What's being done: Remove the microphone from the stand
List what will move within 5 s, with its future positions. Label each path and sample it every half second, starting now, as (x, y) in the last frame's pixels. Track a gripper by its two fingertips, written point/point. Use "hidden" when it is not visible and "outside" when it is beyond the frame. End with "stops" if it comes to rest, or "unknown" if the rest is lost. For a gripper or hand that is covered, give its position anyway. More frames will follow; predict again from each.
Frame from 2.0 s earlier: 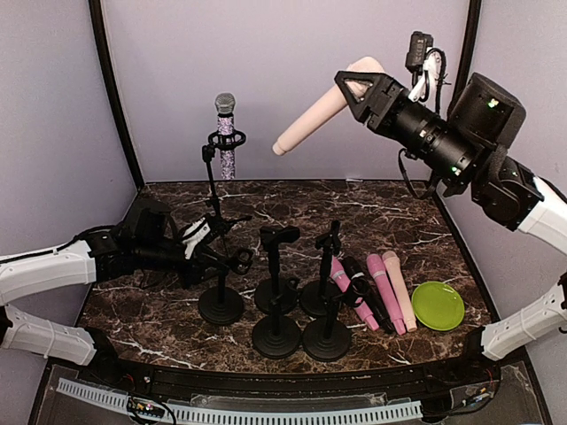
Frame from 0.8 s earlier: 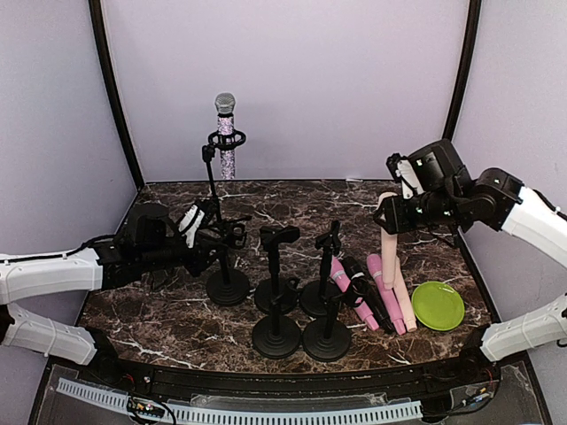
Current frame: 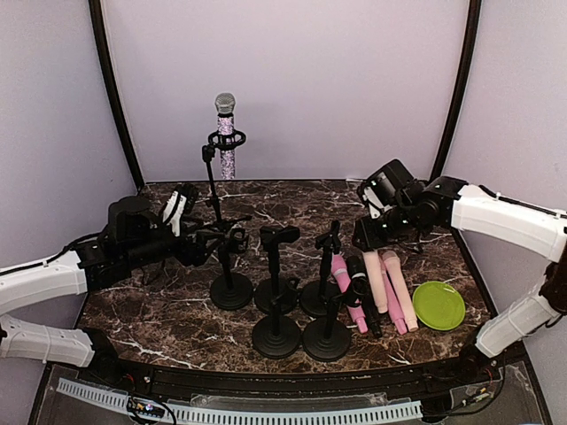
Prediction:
beige microphone: (373, 267) (377, 287) (379, 294) (381, 299) stops
glittery microphone with silver head: (226, 135) (226, 135) (226, 135) (226, 135) (226, 135) (226, 135) (220, 115) (209, 83) (240, 53) (275, 55) (280, 59)
black tripod microphone stand: (218, 190) (218, 190) (218, 190) (218, 190) (218, 190) (218, 190) (213, 174) (204, 148) (230, 132) (259, 142) (262, 148)
robot's left gripper: (202, 222)/(223, 237) (191, 213)/(215, 227) (185, 218)/(211, 232) (166, 179)/(193, 186) (194, 169)/(214, 177) (208, 171)/(215, 174) (211, 170)/(213, 172) (194, 130)/(197, 131) (220, 97)/(222, 98) (248, 104)/(250, 105) (251, 106)/(252, 106)
robot's right gripper: (355, 241)/(372, 238) (353, 259)/(369, 256) (351, 255)/(378, 253) (359, 222)/(391, 224) (367, 213)/(397, 216) (362, 207)/(392, 210) (360, 201)/(390, 203) (347, 168)/(373, 170) (275, 154)/(300, 148) (257, 170)/(276, 163) (256, 187)/(268, 181)

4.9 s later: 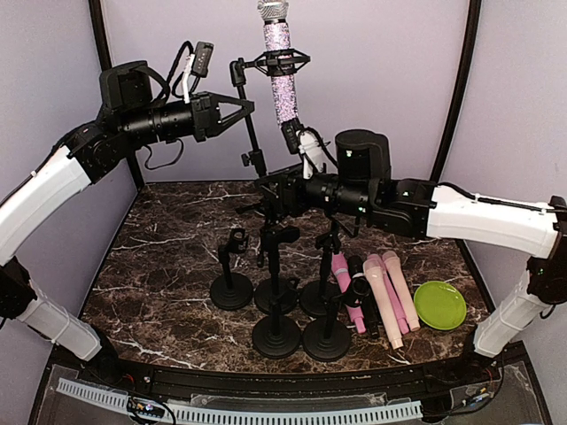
glittery microphone with silver head: (280, 58) (281, 67) (293, 71) (300, 62) (307, 53) (300, 61) (297, 65) (297, 65) (297, 65) (300, 65) (317, 45)
black tripod microphone stand: (262, 147) (261, 152) (274, 154) (279, 149) (284, 145) (280, 151) (278, 153) (278, 153) (279, 153) (281, 153) (290, 137)
robot's left gripper: (251, 106)/(253, 106) (251, 106)/(252, 106) (239, 100)/(247, 106) (232, 135)/(240, 157) (249, 151)/(254, 178) (257, 151)/(262, 172) (261, 151)/(265, 169) (261, 156)/(264, 166) (262, 155)/(264, 162) (264, 156)/(266, 159) (249, 151)/(256, 177)
robot's right gripper: (256, 184)/(269, 178) (253, 189)/(257, 186) (264, 190)/(269, 187) (278, 175)/(283, 172) (273, 179)/(278, 176) (272, 187)/(276, 184) (270, 191)/(275, 188) (271, 191)/(275, 188) (271, 190)/(276, 187) (274, 191)/(279, 188) (278, 175)/(283, 172)

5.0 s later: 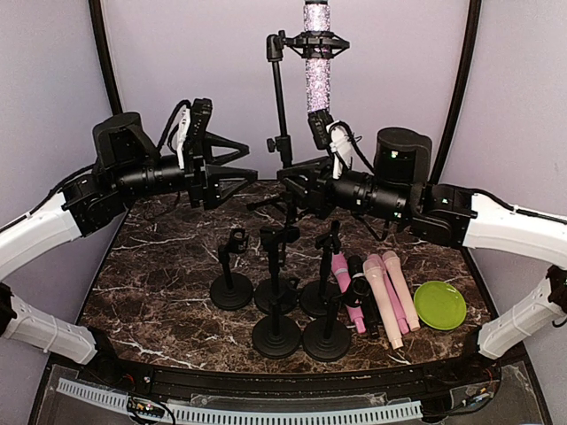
glittery microphone with silver head: (317, 45) (312, 48) (301, 55) (299, 56) (299, 54) (302, 50) (302, 52) (314, 54) (320, 55) (314, 54) (308, 54)
black tripod microphone stand: (291, 137) (287, 141) (281, 148) (279, 149) (279, 148) (282, 144) (279, 147) (285, 148) (290, 148) (286, 147) (281, 147)
robot's left gripper: (249, 151)/(256, 177) (257, 164)/(263, 192) (261, 158)/(267, 178) (261, 159)/(265, 169) (262, 159)/(265, 166) (264, 161)/(267, 161) (261, 164)/(263, 163) (231, 152)/(242, 152) (225, 154)/(236, 177) (253, 169)/(263, 201) (256, 156)/(267, 185)
robot's right gripper: (278, 175)/(283, 172) (276, 180)/(280, 176) (271, 188)/(275, 185) (270, 189)/(274, 186) (270, 187)/(275, 184) (272, 184)/(277, 180) (268, 188)/(273, 183) (272, 188)/(277, 184) (277, 185)/(282, 182) (273, 188)/(278, 185) (269, 188)/(274, 184)

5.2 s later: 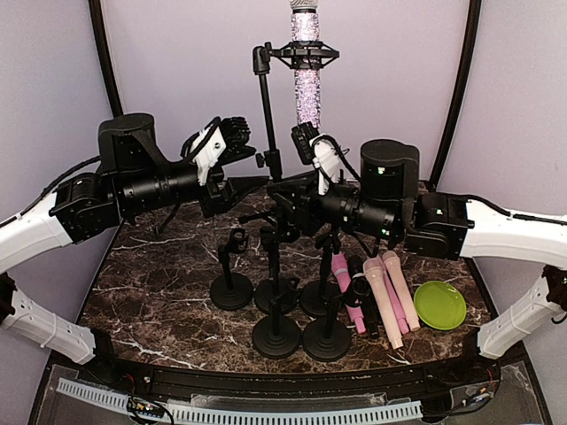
glittery microphone with silver head: (307, 55) (297, 60) (294, 58) (295, 59) (294, 59) (310, 56) (325, 54) (324, 56) (321, 58) (317, 60) (313, 55)
black tripod microphone stand: (280, 148) (275, 153) (275, 152) (274, 155) (274, 155) (286, 151) (296, 147) (295, 148) (294, 150) (291, 152) (290, 148)
robot's left gripper: (254, 151)/(266, 179) (257, 155)/(265, 171) (260, 162)/(266, 172) (263, 164)/(268, 167) (261, 174)/(264, 173) (241, 164)/(255, 169) (234, 155)/(250, 188) (260, 160)/(271, 189) (266, 155)/(276, 181) (271, 158)/(276, 171) (269, 156)/(274, 166)
robot's right gripper: (268, 190)/(273, 186) (266, 195)/(271, 191) (266, 195)/(271, 191) (269, 190)/(274, 186) (268, 197)/(273, 193) (276, 195)/(281, 191) (283, 186)/(288, 183) (283, 188)/(288, 185) stops

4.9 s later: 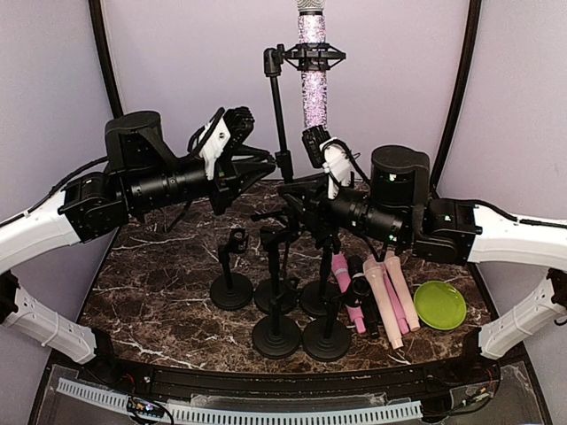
glittery microphone with silver head: (313, 57) (311, 50) (305, 50) (301, 56) (292, 68) (270, 87) (272, 98) (284, 120) (285, 123) (265, 122) (262, 123)
black tripod microphone stand: (290, 150) (287, 144) (284, 146) (281, 149) (276, 158) (267, 175) (268, 180) (273, 189) (274, 189) (277, 177) (276, 178)
robot's left gripper: (269, 157)/(274, 167) (265, 155)/(269, 159) (263, 162)/(264, 161) (233, 107)/(243, 109) (221, 24)/(238, 23) (259, 74)/(268, 77) (262, 90)/(269, 93) (272, 117)/(279, 121) (274, 127)/(280, 132) (222, 126)/(232, 157) (255, 160)/(262, 184)
robot's right gripper: (279, 189)/(284, 186) (276, 185)/(281, 181) (273, 189)/(278, 185) (273, 187)/(278, 183) (267, 201)/(272, 197) (267, 214)/(272, 210) (265, 209)/(270, 205) (265, 203)/(270, 200) (264, 201)/(269, 197) (274, 184)/(280, 181) (273, 185)/(279, 182)

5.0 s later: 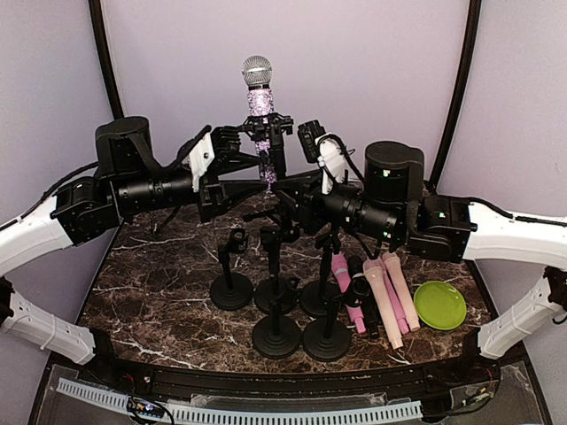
glittery microphone with silver head: (262, 123) (263, 123) (260, 122) (259, 120) (252, 124) (248, 132) (246, 136) (240, 140) (231, 127) (183, 137) (138, 147)
black tripod microphone stand: (276, 178) (277, 178) (275, 178) (274, 176) (271, 179) (268, 186) (266, 188) (262, 190) (258, 177) (206, 184) (158, 192)
robot's left gripper: (259, 161)/(266, 184) (258, 148)/(268, 170) (265, 156)/(269, 167) (265, 156)/(269, 163) (265, 152)/(270, 160) (263, 146)/(271, 155) (261, 154)/(272, 162) (267, 161)/(271, 164) (261, 151)/(266, 155) (225, 114)/(233, 118) (162, 173)/(170, 176)
robot's right gripper: (273, 185)/(278, 182) (272, 186)/(277, 183) (271, 187)/(276, 183) (270, 184)/(275, 181) (267, 190)/(272, 186) (264, 194)/(269, 191) (262, 197)/(267, 194) (262, 198)/(267, 194) (259, 172)/(281, 160) (284, 156)/(312, 145) (304, 156)/(332, 147)

